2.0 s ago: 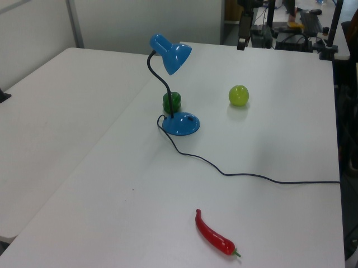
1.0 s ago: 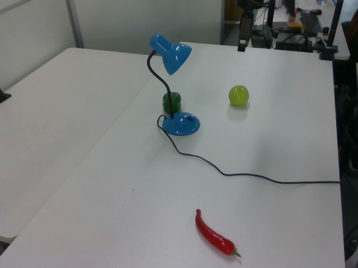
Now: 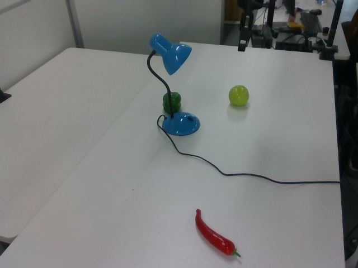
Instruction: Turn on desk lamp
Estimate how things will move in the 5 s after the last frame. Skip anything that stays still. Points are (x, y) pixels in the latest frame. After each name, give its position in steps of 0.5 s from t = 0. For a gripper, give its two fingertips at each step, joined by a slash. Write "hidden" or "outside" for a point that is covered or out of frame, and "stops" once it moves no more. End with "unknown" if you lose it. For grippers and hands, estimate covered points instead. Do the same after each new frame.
gripper: (241, 50)/(241, 51) (241, 55)/(241, 55) (245, 68)/(245, 68) (239, 84)/(239, 84) (224, 96)/(224, 96) (209, 104)/(209, 104) (198, 106)/(198, 106) (193, 112)/(193, 112) (192, 113)/(192, 113) (189, 114)/(189, 114) (188, 114)/(188, 114)

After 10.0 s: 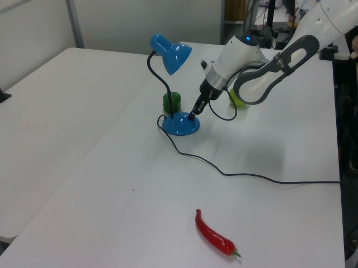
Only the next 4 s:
gripper: (191, 117)/(191, 118) (190, 117)/(190, 117) (189, 116)/(189, 116) (189, 116)/(189, 116) (185, 116)/(185, 116) (188, 113)/(188, 113) (211, 105)/(209, 112) (243, 72)/(237, 83) (262, 49)/(255, 60)

